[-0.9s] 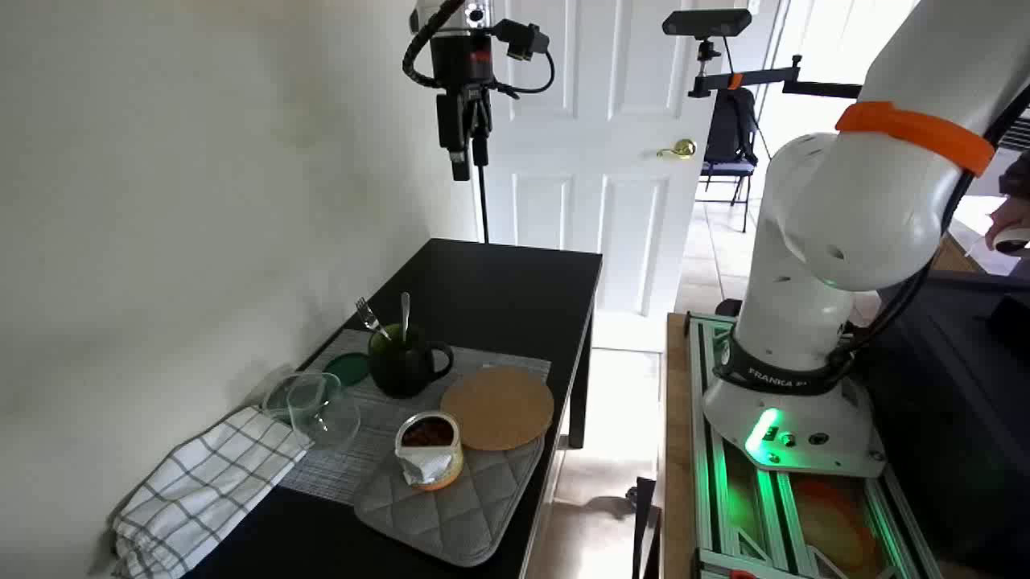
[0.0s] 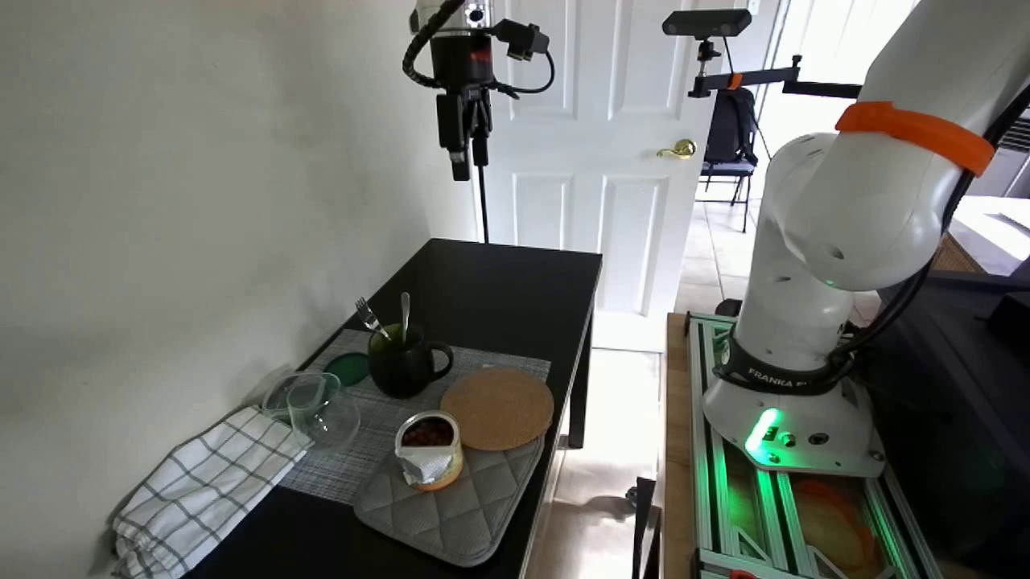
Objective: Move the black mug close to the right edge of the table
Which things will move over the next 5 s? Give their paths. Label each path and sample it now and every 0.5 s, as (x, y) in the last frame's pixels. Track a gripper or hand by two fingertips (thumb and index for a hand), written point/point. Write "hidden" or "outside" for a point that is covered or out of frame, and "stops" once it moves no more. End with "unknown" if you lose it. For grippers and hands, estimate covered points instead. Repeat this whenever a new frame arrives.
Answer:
gripper: (481, 166)/(464, 180) (481, 166)/(464, 180) (481, 166)/(464, 180) (482, 179)/(476, 194) (480, 185)/(481, 196) (478, 185)/(479, 197) (466, 213)/(467, 230) (474, 282)/(476, 313) (483, 301)/(483, 332) (479, 315)/(482, 345) (453, 315)/(452, 346)

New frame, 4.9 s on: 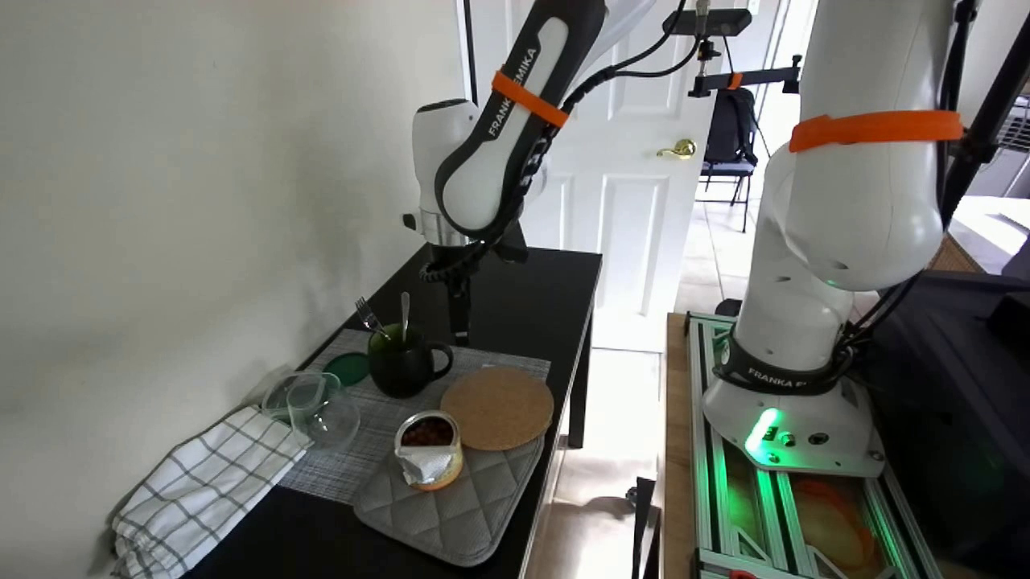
black mug: (406, 360) (406, 360) (406, 360) (401, 357) (405, 336) (411, 313) (450, 255) (456, 246) stops
metal fork: (381, 330) (381, 330) (381, 330) (377, 327) (383, 306) (392, 283) (437, 226) (444, 219) stops
metal spoon: (404, 330) (404, 330) (404, 330) (401, 327) (407, 308) (415, 286) (456, 229) hidden hidden hidden hidden
human hand: outside outside outside outside outside (954, 19)/(946, 29) outside outside outside (885, 43)/(874, 55) (885, 30)/(874, 41)
gripper: (464, 313)/(464, 344) (443, 334)/(440, 368) (435, 343)/(430, 371) (433, 350)/(431, 360) (431, 354)/(429, 362) (444, 312)/(441, 319) (477, 253)/(472, 257) (476, 235)/(471, 238) (472, 246)/(466, 250) stops

